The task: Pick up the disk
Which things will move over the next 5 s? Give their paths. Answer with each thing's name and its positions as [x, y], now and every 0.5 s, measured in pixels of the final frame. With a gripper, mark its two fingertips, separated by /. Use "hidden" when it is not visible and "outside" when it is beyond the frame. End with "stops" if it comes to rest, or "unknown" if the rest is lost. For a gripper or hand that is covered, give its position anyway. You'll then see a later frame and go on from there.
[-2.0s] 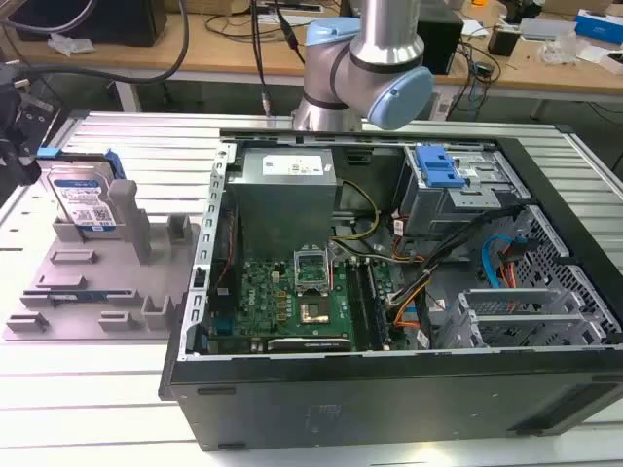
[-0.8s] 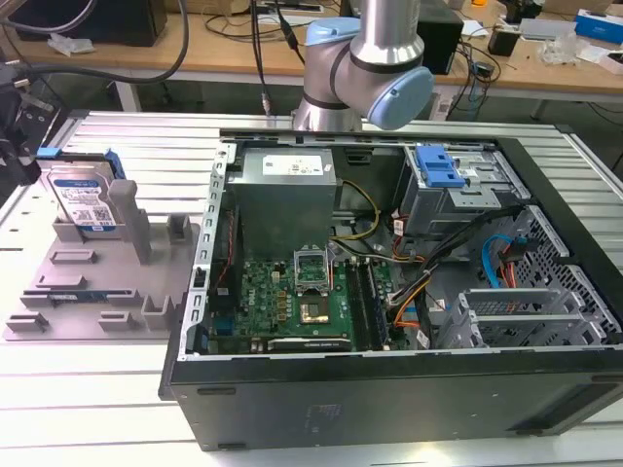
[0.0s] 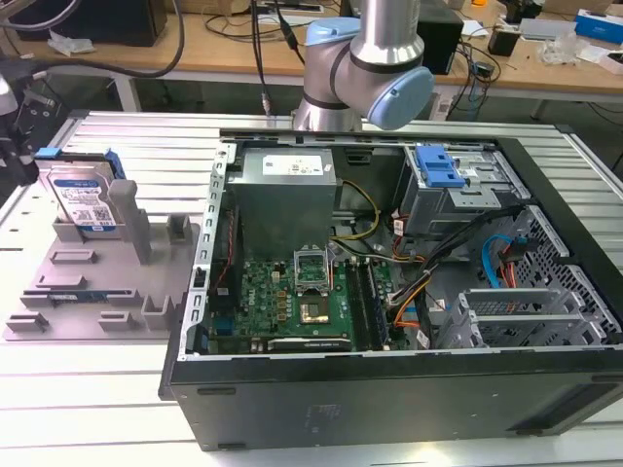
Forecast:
gripper: [29, 181]/[39, 150] [29, 182]/[31, 153] [29, 182]/[22, 158] [40, 178]/[13, 172] [46, 174]/[8, 183] [45, 172]/[8, 187] [44, 171]/[8, 191] [43, 169]/[8, 195] [40, 168]/[9, 197] stops

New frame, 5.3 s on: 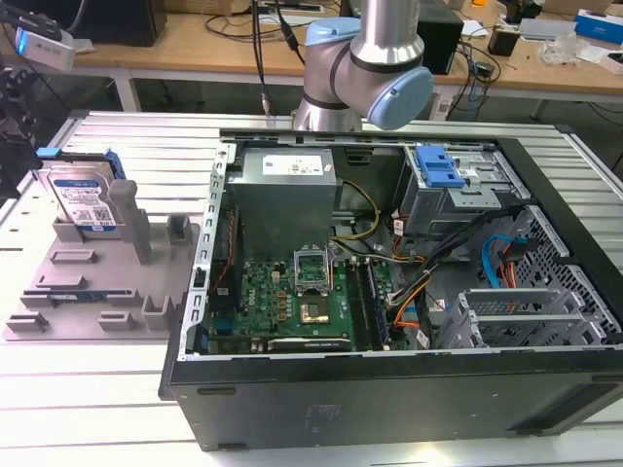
gripper: [35, 167]/[13, 197] [38, 163]/[17, 192] [41, 159]/[21, 187] [45, 154]/[26, 180] [48, 148]/[30, 173] [51, 142]/[34, 166] [55, 136]/[38, 160] [55, 137]/[37, 160] [56, 141]/[39, 163] [58, 146]/[42, 169] [58, 149]/[43, 172]

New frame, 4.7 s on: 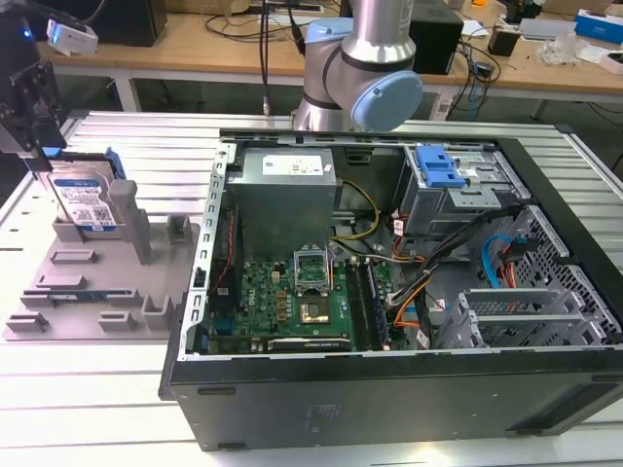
gripper: [58, 148]/[43, 171] [58, 150]/[43, 173] [59, 152]/[44, 175] [59, 153]/[45, 177] [60, 155]/[46, 179] [60, 157]/[47, 181] [61, 159]/[48, 183] stops

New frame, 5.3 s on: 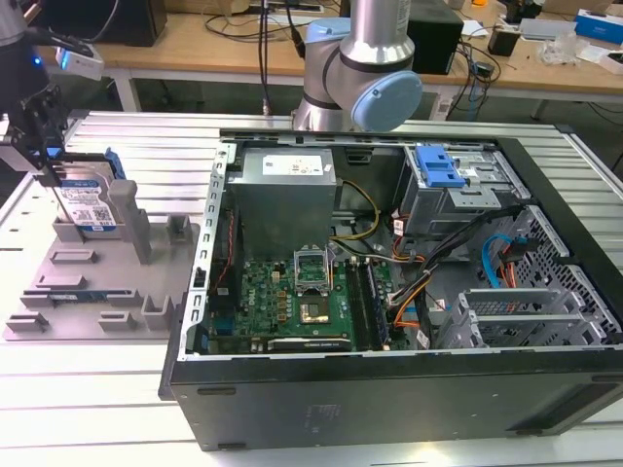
hard disk in blue caddy: [86, 195] [86, 195] [86, 195] [86, 195] [85, 193] [82, 187] [80, 182] [75, 172] [69, 158] [63, 143] [57, 128]
gripper: [63, 162]/[53, 186] [63, 165]/[53, 186] [62, 167]/[54, 186] [62, 169]/[54, 186] [61, 169]/[54, 184] [57, 162]/[50, 177] [54, 154]/[46, 171] [48, 143]/[40, 160] [40, 125]/[31, 143] [31, 108]/[23, 126] [22, 91]/[14, 109]

